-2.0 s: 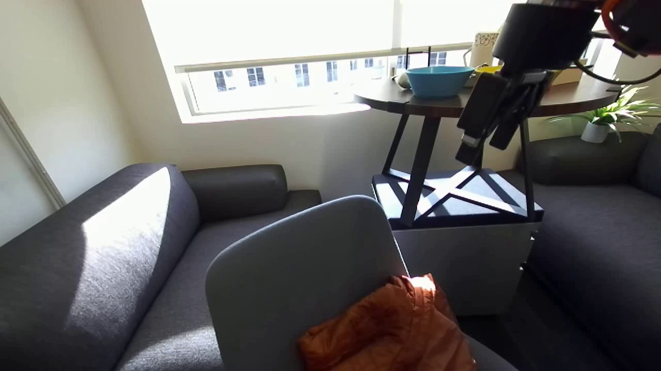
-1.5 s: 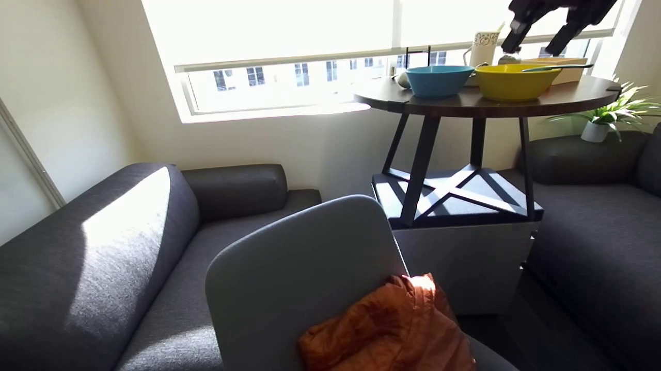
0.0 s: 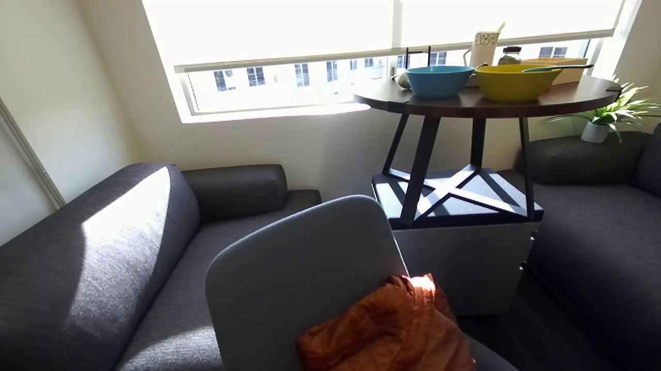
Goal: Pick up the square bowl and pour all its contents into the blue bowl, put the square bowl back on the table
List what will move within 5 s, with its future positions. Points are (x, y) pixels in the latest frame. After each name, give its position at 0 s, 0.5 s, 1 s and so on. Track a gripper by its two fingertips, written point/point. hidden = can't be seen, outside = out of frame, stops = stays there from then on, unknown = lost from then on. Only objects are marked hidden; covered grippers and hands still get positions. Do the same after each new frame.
gripper: outside outside outside outside outside outside (650, 12)/(598, 20) (630, 27)/(587, 33) (597, 47)/(564, 44) (588, 68)/(558, 63) (584, 74)/(558, 70)

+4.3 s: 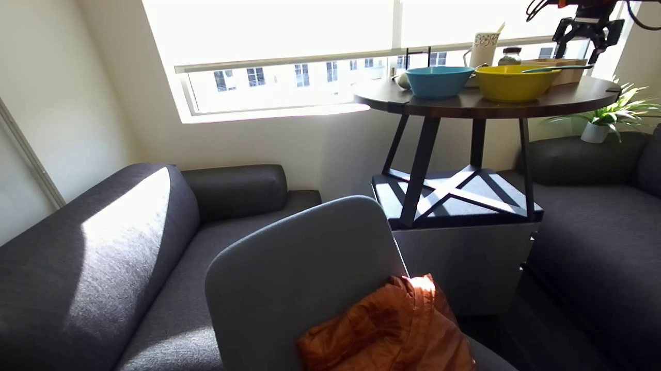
square wooden bowl: (553, 72) (552, 72) (549, 72) (551, 71) (552, 68) (548, 33) (519, 6) hidden hidden hidden hidden
gripper: (590, 64)/(559, 59) (588, 70)/(558, 65) (574, 79)/(558, 77) (575, 77)/(570, 76) (576, 74)/(573, 73) (578, 40)/(576, 39) outside outside outside outside outside

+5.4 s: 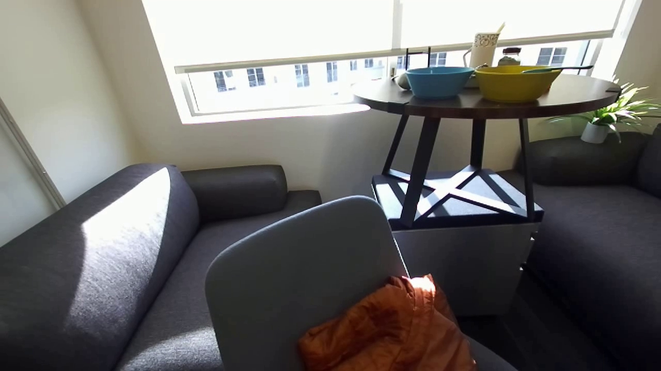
square wooden bowl: hidden hidden hidden hidden (421, 0) (416, 0) (440, 0) (466, 0) (511, 0) hidden hidden

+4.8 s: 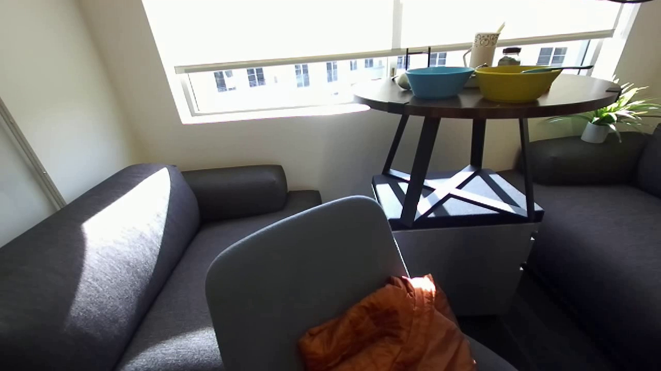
square wooden bowl: hidden hidden hidden (616, 2) (609, 16) (600, 33) (596, 49) (583, 56) (575, 63) (568, 70) (566, 72)
gripper: outside outside outside outside (646, 15)/(643, 15) (642, 26)/(639, 26) (626, 52)/(624, 52) (611, 59)/(609, 59) (594, 61)/(592, 61) (590, 71)/(588, 71) (611, 45)/(595, 46)

